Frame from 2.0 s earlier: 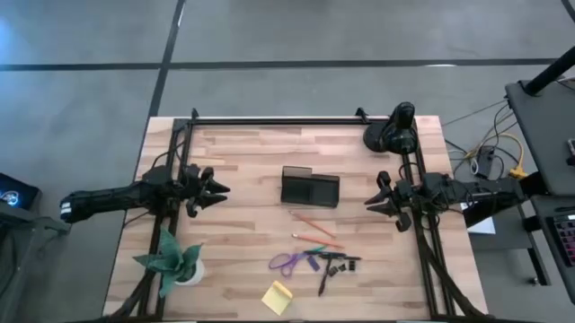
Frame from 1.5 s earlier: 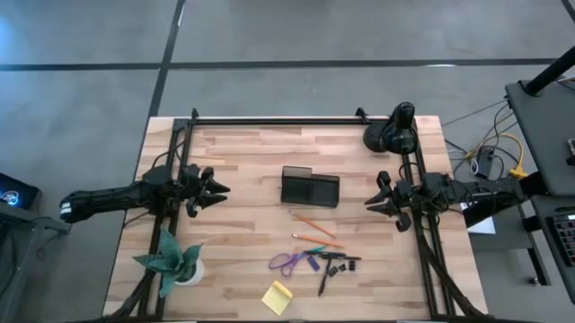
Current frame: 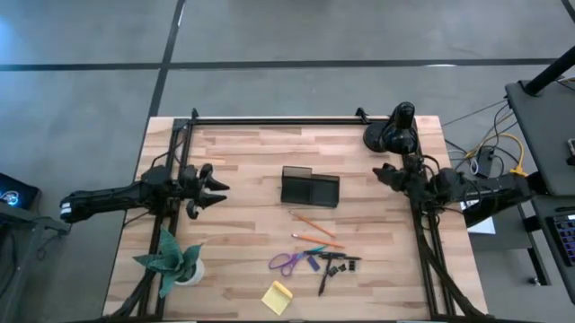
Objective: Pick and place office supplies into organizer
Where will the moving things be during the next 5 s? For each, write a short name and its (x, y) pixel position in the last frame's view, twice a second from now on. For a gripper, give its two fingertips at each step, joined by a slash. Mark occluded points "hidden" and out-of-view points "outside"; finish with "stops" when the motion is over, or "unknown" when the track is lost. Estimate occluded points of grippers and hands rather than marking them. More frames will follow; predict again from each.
robot's left gripper: (232, 191)/(230, 198) (215, 166)/(211, 174) (236, 161)/(235, 165) (268, 167)/(269, 169) (273, 148)/(270, 151) (282, 150)/(279, 152) (269, 166)/(271, 172) (262, 196)/(262, 197) (256, 202)/(256, 202) stops
robot's right gripper: (374, 169)/(372, 168) (358, 172)/(357, 171) (359, 133)/(360, 132) (355, 136)/(357, 134) (364, 146)/(367, 144) (361, 149)/(364, 146) (350, 181)/(352, 173) (344, 204)/(346, 197) (347, 227)/(347, 226) (335, 236)/(335, 236) (334, 234)/(334, 234)

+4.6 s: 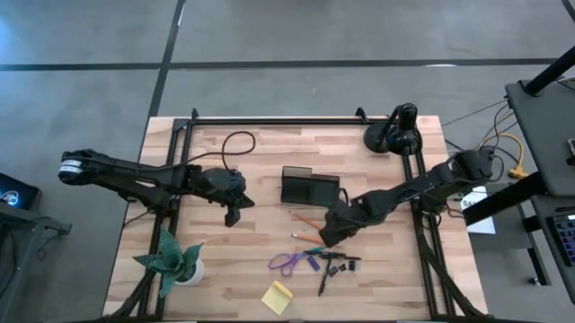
robot's left gripper: (254, 204)/(254, 204) (254, 204)/(254, 204) (259, 203)/(259, 203) (270, 209)/(270, 209) (271, 208)/(271, 208) (273, 206)/(273, 206) (273, 203)/(273, 203) (272, 201)/(272, 201) (275, 203)/(275, 203) (279, 205)/(279, 205) (281, 210)/(281, 211)

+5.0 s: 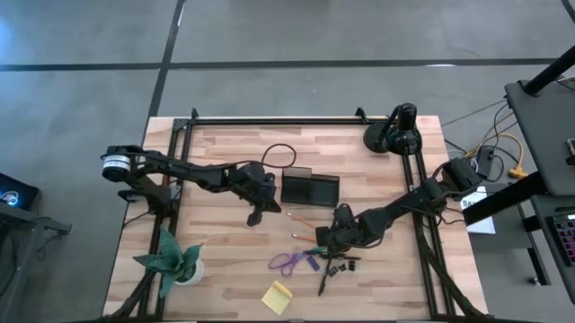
robot's left gripper: (281, 210)/(281, 211) (287, 208)/(285, 214) (289, 211)/(287, 217) stops

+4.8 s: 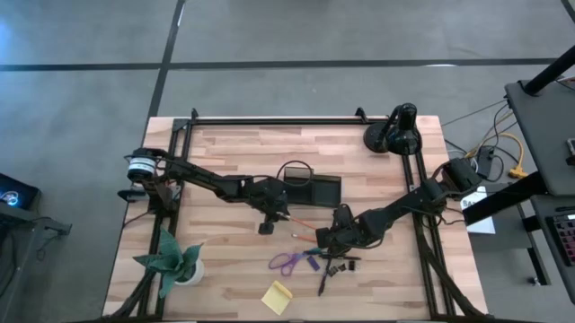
orange pencil: (305, 224) (304, 217) (303, 210) (294, 195) (279, 174) (282, 174) hidden hidden (296, 176) stops
robot's left gripper: (289, 215)/(288, 219) (289, 217)/(289, 218) (285, 215)/(285, 216) (269, 190)/(269, 191) (253, 163)/(253, 164) (263, 163)/(263, 163) (271, 167)/(271, 167) (275, 162)/(272, 168) (266, 170)/(268, 179) (256, 193)/(257, 201) (263, 207)/(263, 209)
robot's right gripper: (332, 235)/(332, 235) (332, 235)/(332, 235) (329, 230)/(329, 230) (334, 193)/(334, 193) (345, 171)/(345, 171) (353, 178)/(353, 178) (353, 180)/(353, 180) (347, 182)/(347, 182) (338, 216)/(338, 215) (355, 236)/(355, 236) (346, 250)/(346, 250)

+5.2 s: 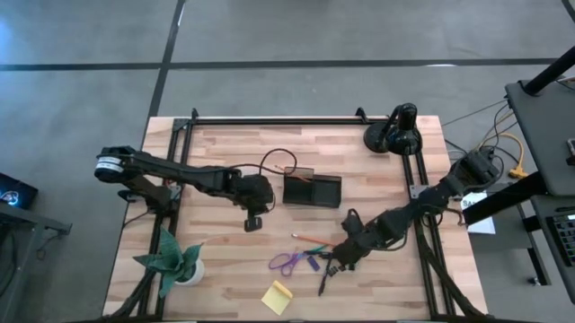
orange pencil: (318, 241) (324, 240) (323, 230) (323, 227) (323, 224) (319, 226) (308, 247) stops
robot's left gripper: (268, 210)/(268, 211) (273, 215)/(273, 215) (273, 215)/(273, 215) (275, 214)/(275, 214) (276, 213)/(276, 213) (277, 212)/(277, 212) (277, 212)/(277, 212) (274, 230)/(274, 232) (274, 240)/(274, 242) (278, 240)/(279, 241) (283, 249)/(284, 250)
robot's right gripper: (346, 250)/(346, 250) (342, 249)/(342, 249) (341, 249)/(341, 249) (337, 243)/(337, 243) (334, 230)/(334, 230) (321, 230)/(321, 230) (317, 230)/(317, 230) (316, 229)/(316, 229) (314, 233)/(314, 233) (319, 237)/(319, 237) (323, 236)/(323, 236)

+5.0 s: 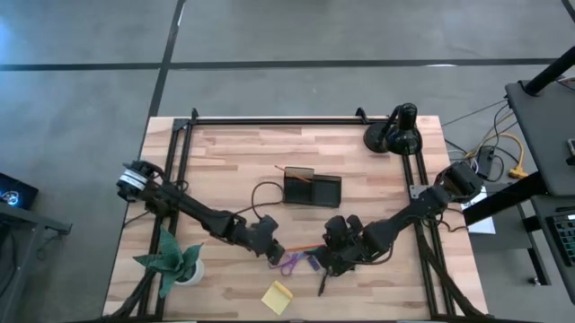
robot's right gripper: (323, 236)/(323, 236) (323, 236)/(323, 236) (324, 236)/(324, 235) (324, 236)/(324, 236) (325, 245)/(325, 245) (333, 250)/(333, 245) (335, 252)/(336, 244) (330, 242)/(331, 234) (330, 236)/(330, 229) stops

